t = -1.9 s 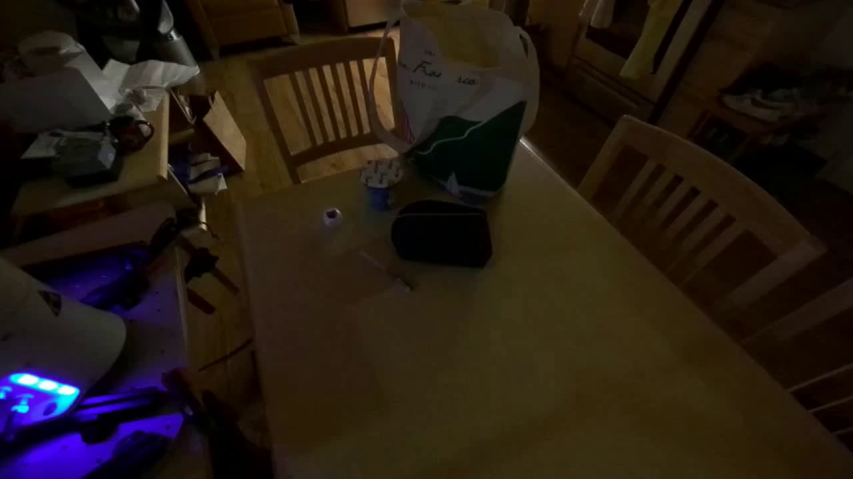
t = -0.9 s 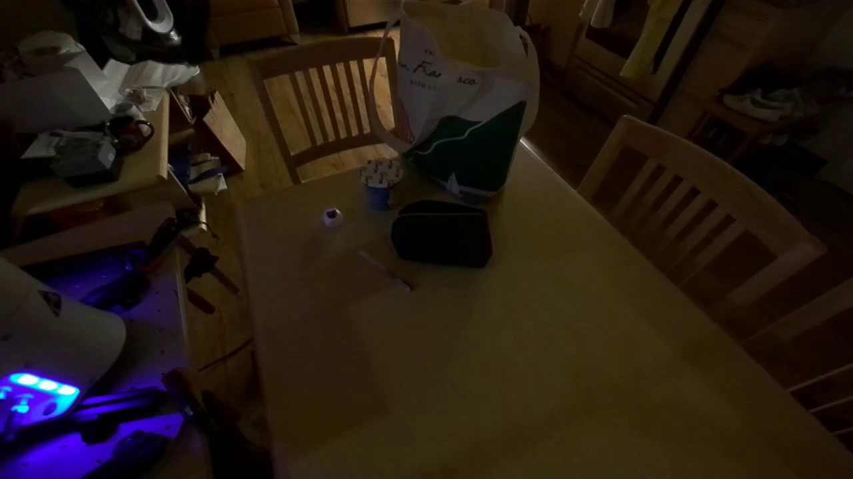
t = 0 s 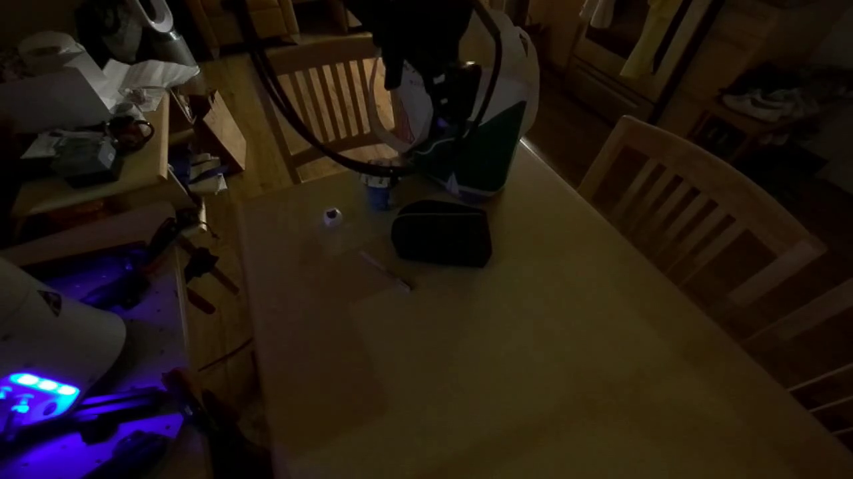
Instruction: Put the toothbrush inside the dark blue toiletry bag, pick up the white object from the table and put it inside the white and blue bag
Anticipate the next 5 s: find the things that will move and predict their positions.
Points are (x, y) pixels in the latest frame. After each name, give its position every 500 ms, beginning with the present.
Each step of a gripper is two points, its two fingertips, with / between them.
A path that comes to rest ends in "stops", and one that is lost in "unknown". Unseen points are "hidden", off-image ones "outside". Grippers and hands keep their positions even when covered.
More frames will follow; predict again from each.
gripper: (434, 136)/(394, 91) (405, 159)/(369, 113) (377, 197)/(333, 153) (395, 210)/(342, 176) (420, 241)/(366, 228) (417, 236)/(364, 231) (410, 250)/(363, 256) (418, 249)/(374, 260) (400, 243)/(358, 255) (360, 253)/(314, 254) (380, 260)/(337, 268)

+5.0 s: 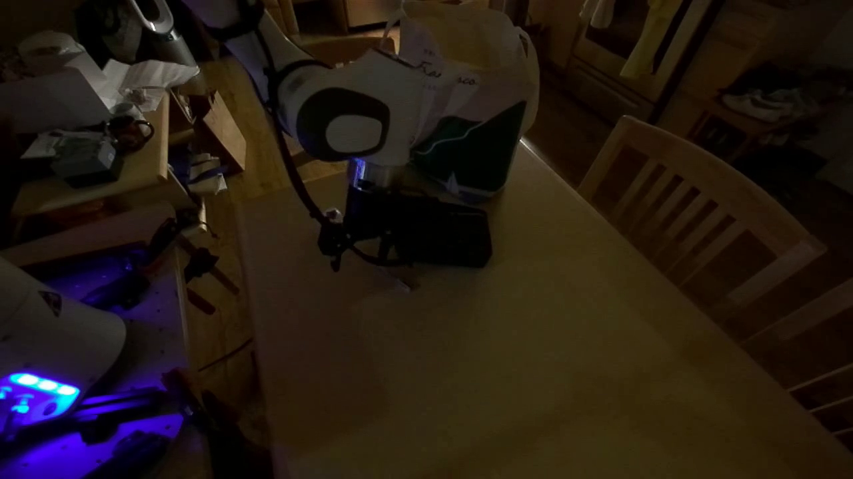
toothbrush: (388, 271) (388, 271) (388, 271) (388, 271) (385, 275) (376, 284) (381, 281) (424, 245) (465, 198) (466, 192) (459, 195)
gripper: (380, 260)/(337, 268) (391, 266)/(350, 279) (400, 257)/(362, 273) (389, 260)/(352, 273) (377, 267)/(357, 273) (366, 272)/(361, 273) (368, 270)/(363, 270) (412, 239)/(407, 241) (450, 194)/(447, 197) (448, 189)/(447, 192) (438, 195)/(436, 198)

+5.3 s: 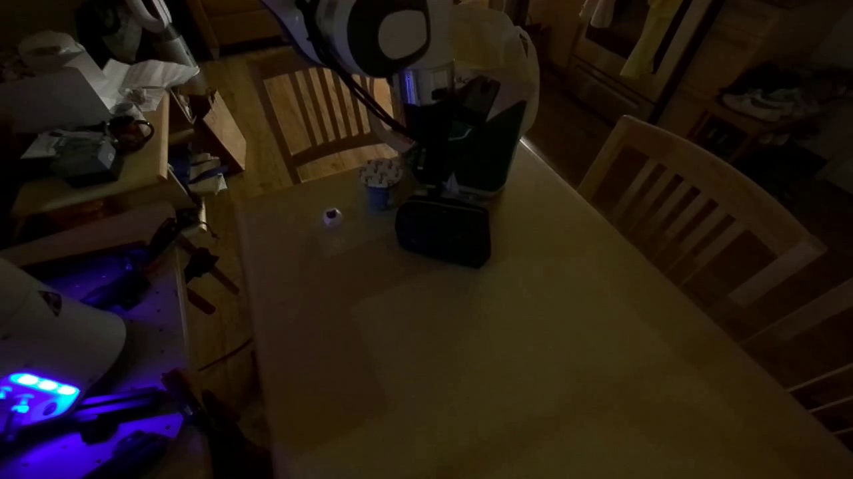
toothbrush: (454, 197) (444, 213) hidden hidden hidden hidden hidden hidden hidden hidden hidden
dark blue toiletry bag: (444, 232) (443, 236) (443, 236) (443, 234) (443, 233) (444, 232) (445, 230) (427, 244) (407, 260) (387, 276) (379, 280)
gripper: (436, 194)/(435, 197) (426, 207)/(424, 210) (419, 218)/(408, 228) (424, 212)/(400, 230) (425, 212)/(395, 230) (438, 212)/(410, 233) (447, 215)/(429, 233) (440, 225)/(435, 230) (421, 239)/(420, 240) (370, 257)/(368, 258) (356, 265)/(353, 265)

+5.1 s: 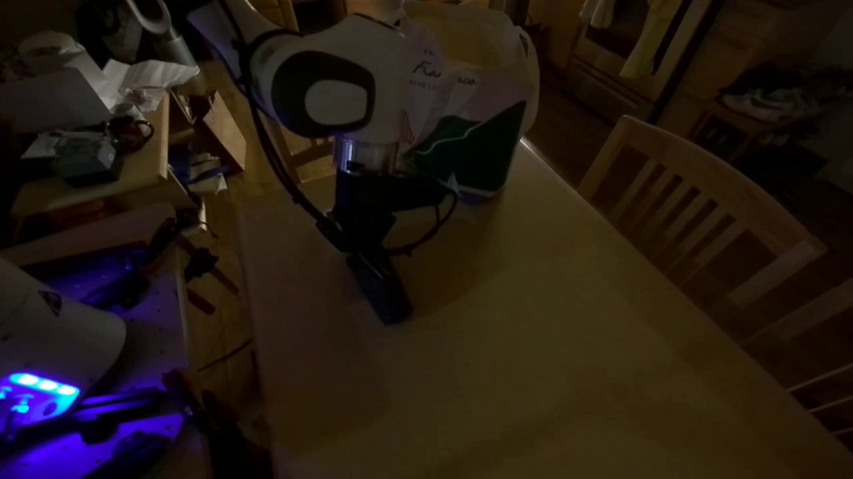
gripper: (355, 266)/(352, 266) (366, 263)/(347, 268) (385, 249)/(345, 260) (389, 243)/(344, 256) (374, 242)/(327, 250) (356, 236)/(305, 241) (364, 225)/(310, 234) (382, 219)/(329, 235) (403, 185)/(361, 210) (392, 163)/(360, 188) (378, 155)/(346, 178)

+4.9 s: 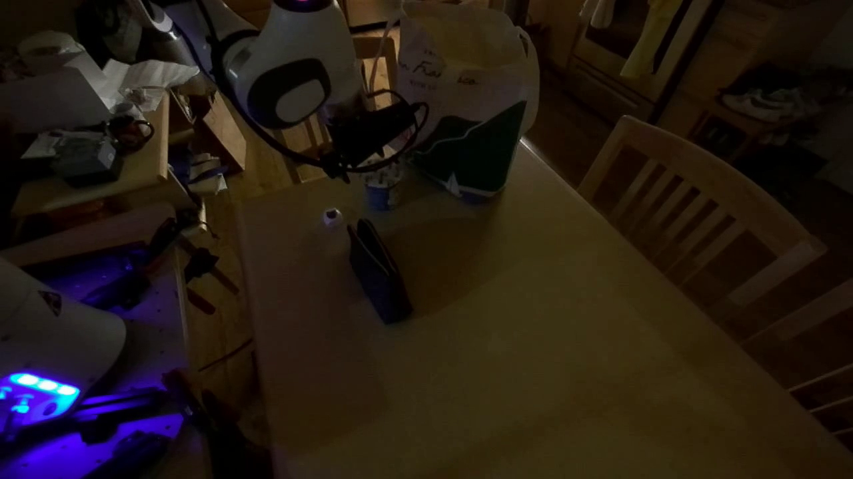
gripper: (379, 155)/(347, 179) (360, 165)/(326, 184) (343, 172)/(306, 186) (346, 193)/(307, 205) (344, 195)/(305, 204) (349, 202)/(309, 208) (349, 203)/(309, 207) (346, 216)/(306, 219) (343, 220)/(321, 222) (344, 220)/(327, 223) (347, 214)/(329, 217)

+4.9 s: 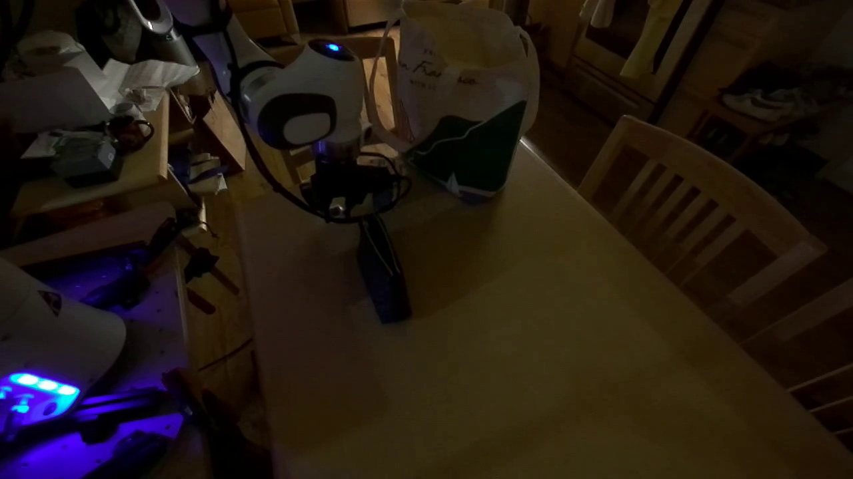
small white object with a dark spot: (337, 208) (342, 182) (366, 166) (389, 112) (404, 77) (426, 45) hidden (480, 21) (480, 52) (485, 64) (489, 69)
gripper: (346, 217)/(328, 219) (351, 192)/(333, 197) (375, 173)/(358, 181) (401, 105)/(383, 117) (407, 83)/(390, 96) (443, 20)/(431, 35) outside (484, 10)/(487, 26) (481, 40)/(485, 56) (487, 35)/(493, 64) (492, 37)/(492, 65)

